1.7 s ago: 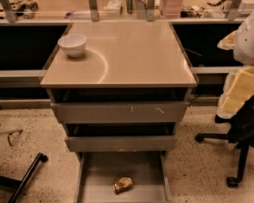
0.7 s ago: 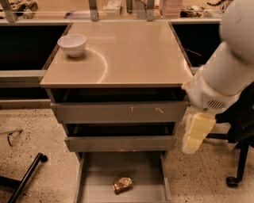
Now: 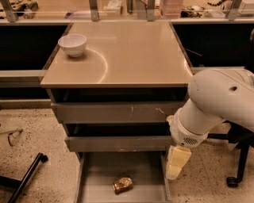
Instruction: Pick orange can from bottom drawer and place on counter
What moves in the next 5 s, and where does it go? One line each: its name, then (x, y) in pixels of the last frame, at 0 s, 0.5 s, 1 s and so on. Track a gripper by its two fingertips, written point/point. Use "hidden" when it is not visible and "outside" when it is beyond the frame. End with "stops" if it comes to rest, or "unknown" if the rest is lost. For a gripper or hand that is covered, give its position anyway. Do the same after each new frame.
gripper with yellow fingers: (170, 178)/(167, 119) (166, 180)/(163, 123) (156, 186)/(155, 133) (149, 186)/(150, 137) (144, 185)/(147, 140) (139, 183)/(144, 141) (137, 187)/(142, 148) (136, 191)/(140, 154) (134, 191)/(140, 154) (132, 190)/(139, 155) (130, 190)/(136, 156)

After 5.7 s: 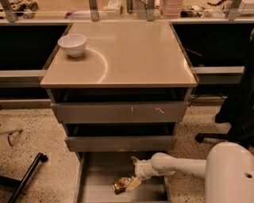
crushed orange can: (123, 185) (123, 185) (123, 185) (123, 185) (123, 185) (123, 185) (122, 184) (122, 183) (122, 182) (121, 180) (120, 176)
gripper with yellow fingers: (127, 191)/(131, 157) (125, 195)/(128, 162) (123, 199)/(124, 167) (120, 200)/(122, 167) (118, 197)/(119, 165) (119, 196)/(120, 164) (119, 194)/(120, 166) (118, 191)/(120, 169) (118, 188)/(120, 172) (118, 186)/(120, 172) (117, 184)/(119, 169)

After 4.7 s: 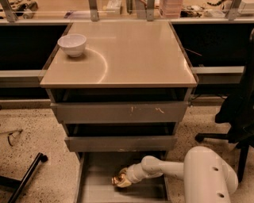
crushed orange can: (121, 179) (119, 174) (116, 170) (114, 165) (110, 157) (106, 153) (100, 145) (90, 132) (86, 126) (84, 112) (88, 96)
gripper with yellow fingers: (118, 186)/(120, 172) (116, 182)/(117, 167) (114, 178)/(115, 162) (112, 173)/(112, 157) (110, 166)/(109, 148) (105, 162)/(104, 144) (100, 155)/(98, 136) (91, 142)/(88, 121) (87, 136)/(83, 116) (86, 122)/(81, 101) (90, 107)/(86, 85)

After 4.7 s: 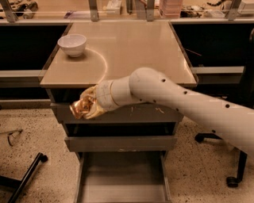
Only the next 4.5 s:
crushed orange can: (83, 107) (91, 91) (98, 75) (102, 69) (106, 62) (106, 63) (106, 63) (106, 63) (105, 61) (104, 59)
gripper with yellow fingers: (85, 118)/(81, 96) (92, 102)/(89, 80) (99, 86)/(97, 63) (102, 79)/(101, 57) (106, 73)/(106, 50) (105, 73)/(107, 53) (105, 73)/(107, 53) (104, 73)/(107, 53) (104, 74)/(110, 44) (104, 76)/(113, 36)

